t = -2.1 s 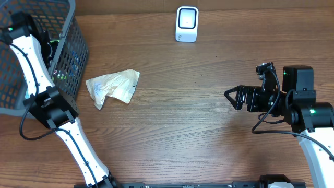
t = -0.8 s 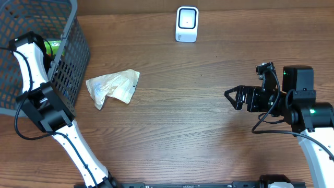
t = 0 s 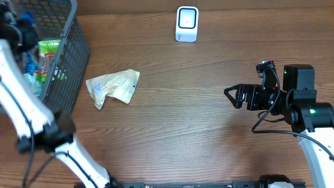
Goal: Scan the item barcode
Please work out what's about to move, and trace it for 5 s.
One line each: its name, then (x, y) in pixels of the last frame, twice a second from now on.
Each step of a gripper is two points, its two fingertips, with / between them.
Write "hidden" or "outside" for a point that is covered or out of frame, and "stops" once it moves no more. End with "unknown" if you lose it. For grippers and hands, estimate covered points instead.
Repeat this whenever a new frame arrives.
blue cookie packet: (29, 44) (64, 31) (117, 70) (140, 86) stops
green snack bag: (47, 61) (47, 61) (47, 61) (47, 61) (47, 61) (47, 61) (47, 61) (55, 63) (58, 64) (59, 60) (60, 57)
robot's left gripper: (32, 41)/(33, 41) (72, 29)/(73, 28) (140, 70)/(140, 70) (132, 79)/(149, 79) (62, 11)/(89, 4) (7, 39)/(32, 28) (32, 53)/(54, 45) (41, 61)/(60, 54) (49, 76)/(67, 68) (57, 70)/(69, 61) (64, 65)/(65, 65)

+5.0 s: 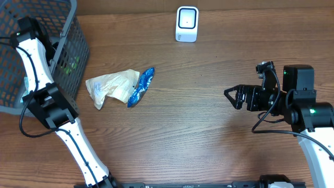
green snack bag: (60, 57) (46, 48) (51, 28) (106, 58) (117, 87) (116, 90) stops
light teal packet: (32, 87) (32, 87) (32, 87) (32, 87) (32, 87) (32, 87) (32, 87) (33, 84) (33, 80) (33, 76) (29, 28)
robot's left gripper: (64, 65)/(65, 65) (41, 44)/(41, 44) (31, 23)/(31, 23) (114, 63)/(114, 63) (110, 83)/(128, 82) (43, 22)/(76, 17) (8, 69)/(31, 57) (31, 90)/(51, 80) (38, 90)/(38, 90) (33, 67)/(33, 67) (33, 32)/(33, 32)

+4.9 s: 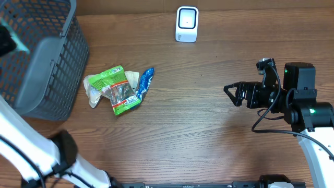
light teal packet: (10, 36) (87, 52) (156, 83) (159, 96) (159, 96) (159, 96) (159, 96) (159, 96) (167, 99) (185, 103) (188, 103)
robot's left gripper: (3, 33)/(3, 33) (113, 51)/(113, 51) (159, 81)/(159, 81) (150, 96)/(164, 96) (138, 46)/(157, 45) (94, 13)/(121, 9) (96, 24)/(123, 21) (98, 27)/(124, 23) (98, 27)/(124, 23) (99, 27)/(125, 24) (100, 30)/(126, 27)
robot's right gripper: (225, 89)/(245, 87) (225, 89)/(245, 87) (225, 88)/(245, 86) (225, 88)/(245, 86) (223, 78)/(242, 76) (187, 71)/(200, 78) (163, 97)/(175, 103) (161, 97)/(168, 100) (165, 101)/(167, 102) (183, 94)/(186, 93) (195, 84)/(201, 82)

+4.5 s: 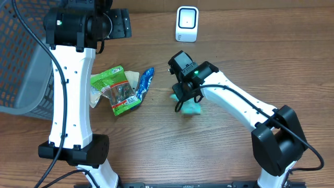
light teal packet: (186, 103) (188, 103) (190, 102) (190, 102) (200, 96) (203, 94) (204, 93) (202, 92) (205, 92) (209, 87) (218, 76)
robot's left gripper: (99, 27)/(125, 24) (100, 30)/(127, 27) (109, 34)/(134, 31) (116, 35)/(141, 34) stops
robot's right gripper: (184, 93)/(186, 92) (196, 82)/(203, 81) (193, 102)/(206, 108) (185, 112)/(199, 120) (202, 103)/(215, 109) (212, 87)/(226, 89) (205, 87)/(218, 98) (197, 88)/(209, 100) (208, 84)/(215, 92) (210, 83)/(212, 84) (217, 66)/(217, 66)

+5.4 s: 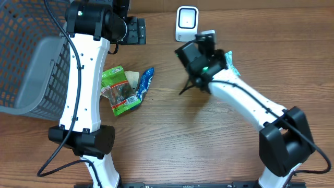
light teal packet: (226, 67) (225, 67) (223, 68) (221, 70) (220, 62) (210, 21) hidden hidden (176, 9) (176, 9) (177, 12)
robot's right gripper: (215, 56)/(226, 55) (248, 53)/(263, 58) (225, 59)/(235, 61) (219, 70)/(221, 71) (221, 68)/(223, 68) (206, 20)/(208, 20) (200, 0)/outside (187, 5)/(189, 4) (179, 9)/(180, 8) (179, 10)/(180, 8) (179, 24)/(180, 23)

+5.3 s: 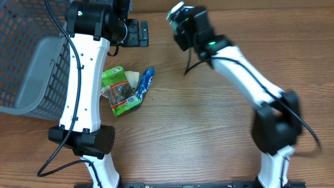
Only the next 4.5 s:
blue cookie packet: (141, 87) (141, 87) (141, 87) (141, 87) (141, 87) (141, 87) (141, 88) (143, 90) (173, 93) (193, 98)
green snack bag: (115, 90) (115, 90) (115, 90) (115, 90) (115, 90) (115, 90) (115, 90) (116, 90) (126, 96) (133, 100)
light teal packet: (179, 16) (252, 43) (267, 87) (266, 95) stops
robot's left gripper: (115, 40)/(145, 38) (115, 40)/(145, 38) (115, 40)/(145, 38) (115, 40)/(145, 38) (115, 40)/(145, 38) (115, 40)/(145, 38) (115, 40)/(145, 38) (113, 43)/(143, 41) (109, 44)/(140, 42) (109, 45)/(140, 42)
robot's right gripper: (181, 27)/(182, 26) (251, 44)/(253, 44) (268, 87)/(269, 88) (265, 86)/(274, 97) (215, 51)/(225, 57) (162, 70)/(173, 75) (141, 78)/(151, 82) (145, 91)/(146, 92) (177, 87)/(177, 87) (193, 99)/(193, 99)

